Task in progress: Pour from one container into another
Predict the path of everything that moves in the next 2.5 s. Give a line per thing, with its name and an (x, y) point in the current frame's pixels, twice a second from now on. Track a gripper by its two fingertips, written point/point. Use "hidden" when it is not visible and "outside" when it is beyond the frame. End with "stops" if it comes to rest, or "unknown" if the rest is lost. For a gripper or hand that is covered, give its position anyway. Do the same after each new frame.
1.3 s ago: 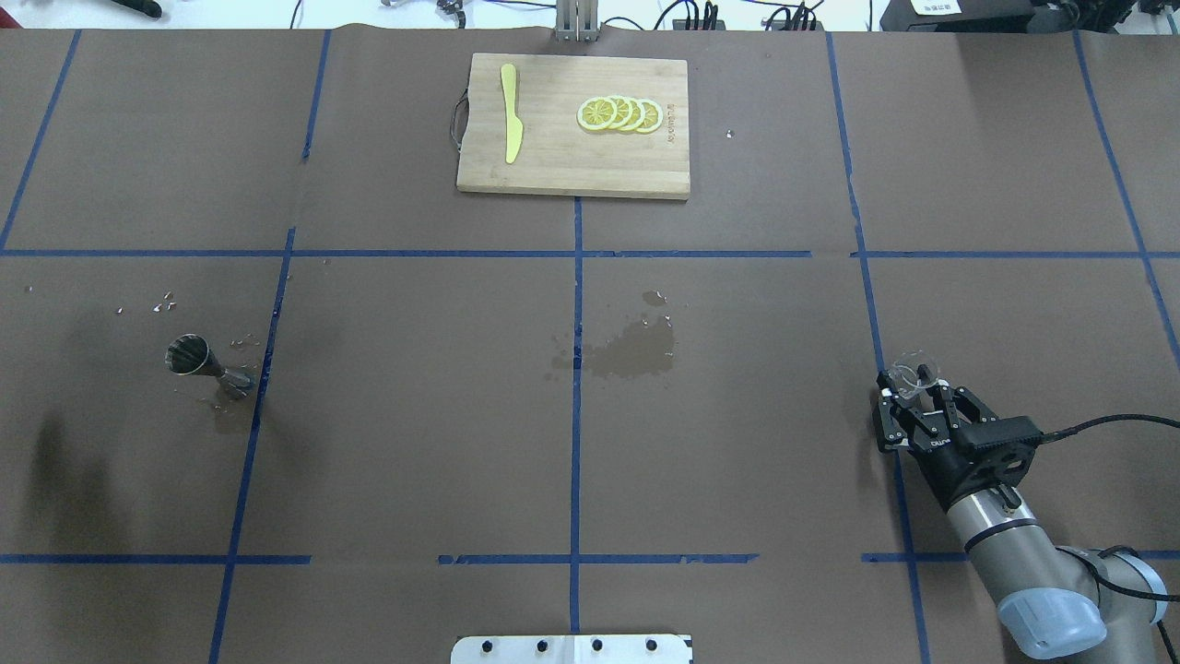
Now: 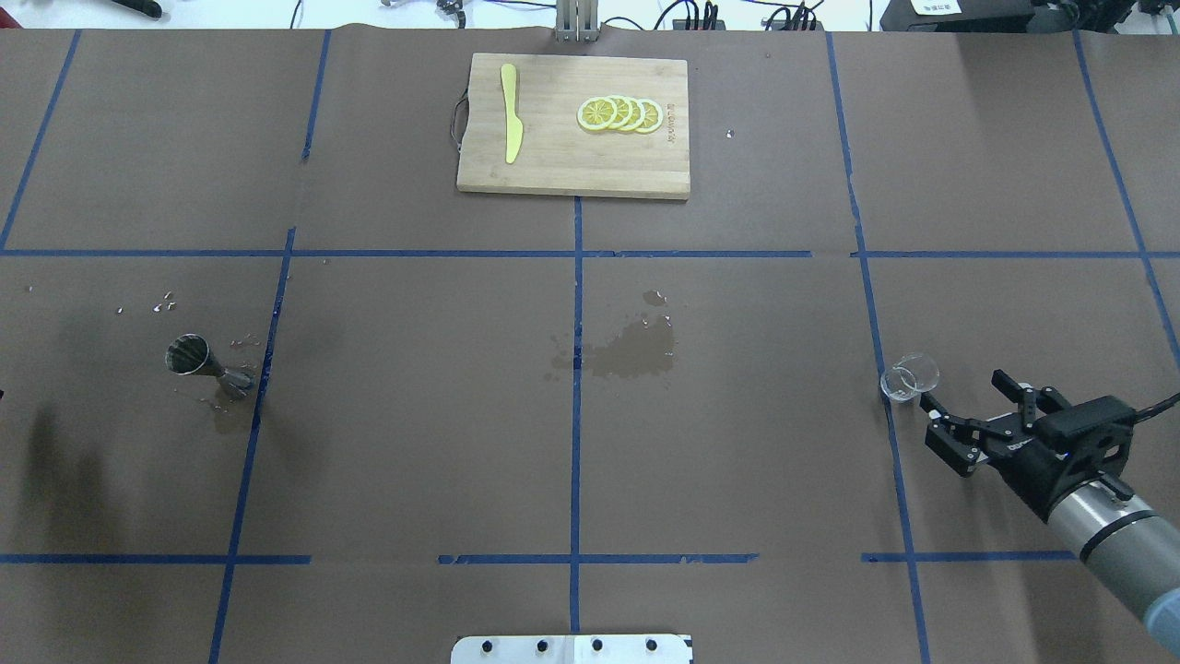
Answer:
robot's right gripper: (942, 391)/(1009, 370) (1071, 337)/(1135, 323) outside outside outside outside

